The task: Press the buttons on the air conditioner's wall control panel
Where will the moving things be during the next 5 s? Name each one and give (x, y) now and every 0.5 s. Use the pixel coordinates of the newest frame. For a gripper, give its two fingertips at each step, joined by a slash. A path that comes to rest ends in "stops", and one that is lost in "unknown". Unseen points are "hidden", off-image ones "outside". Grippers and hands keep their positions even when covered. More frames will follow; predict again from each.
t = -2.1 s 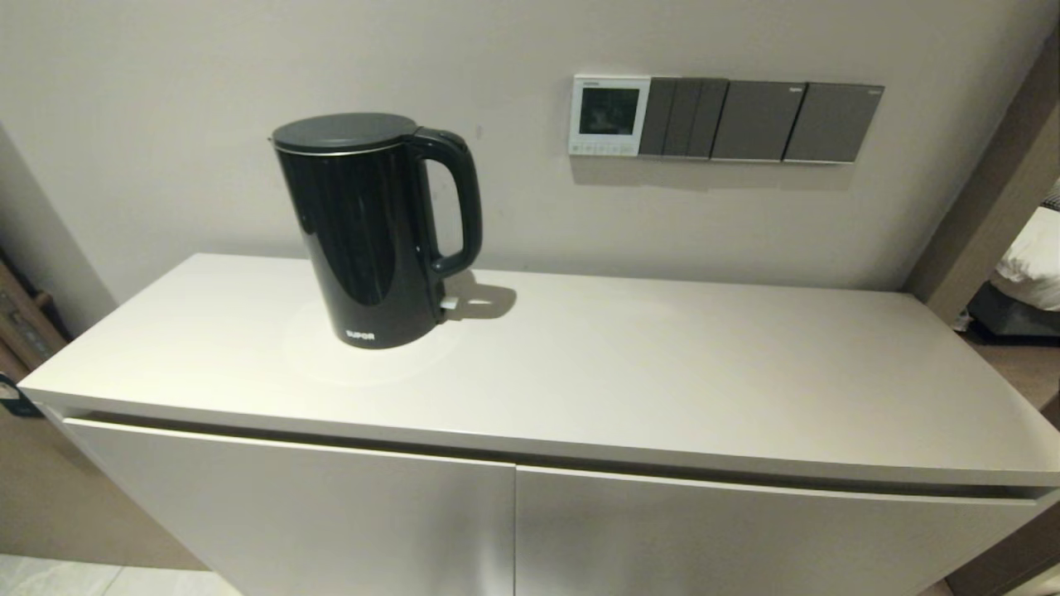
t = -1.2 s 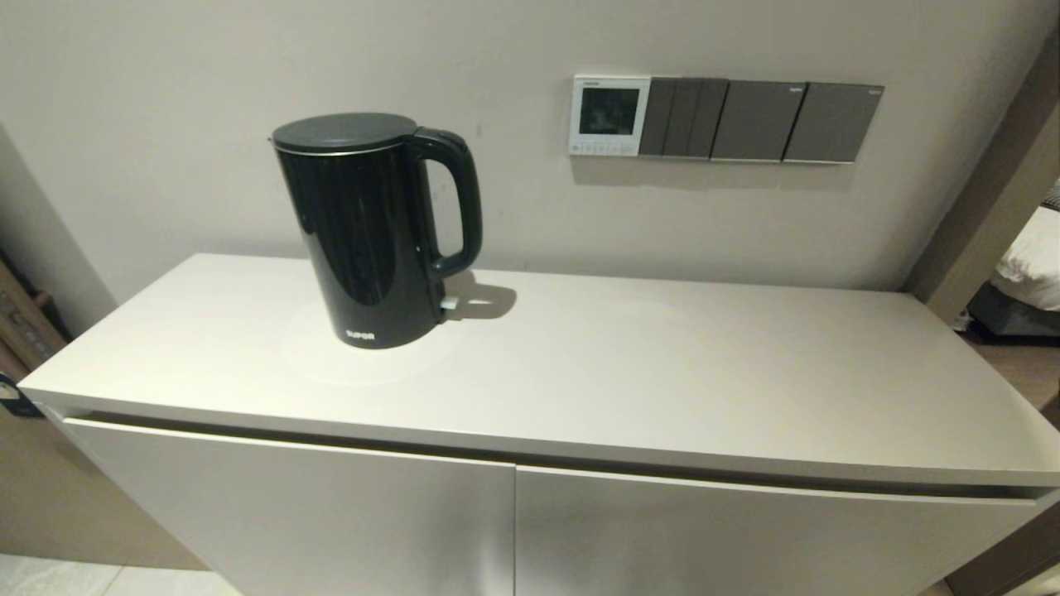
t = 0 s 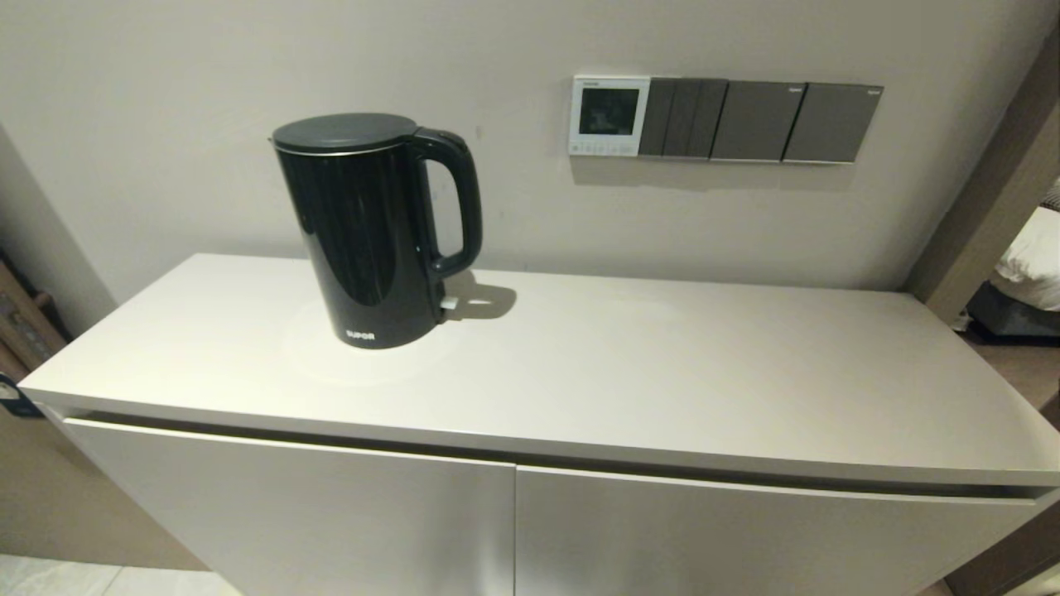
robot's right gripper: outside outside (891, 129)/(894, 130) (760, 123)/(764, 123) (679, 136)/(682, 137) (645, 137)/(648, 137) (626, 145)/(629, 145) (618, 149)/(620, 149) (613, 148)/(615, 148) (611, 153)/(613, 153) (616, 144)/(618, 144)

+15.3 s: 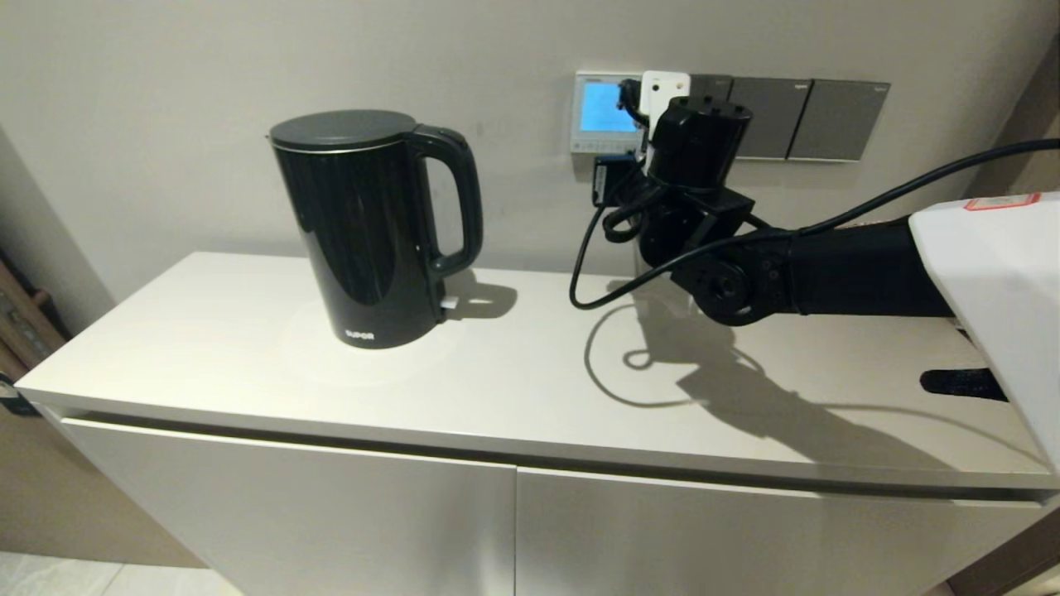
robot's right gripper: (620, 151)/(622, 151) (622, 156)/(624, 156) (621, 154)/(624, 154) (620, 156)/(622, 156) (621, 143)/(624, 143) (616, 149)/(618, 149) (617, 156)/(620, 155) (617, 155)/(620, 154) (601, 163)/(604, 162) (592, 152)/(595, 152) (588, 153)/(590, 153)

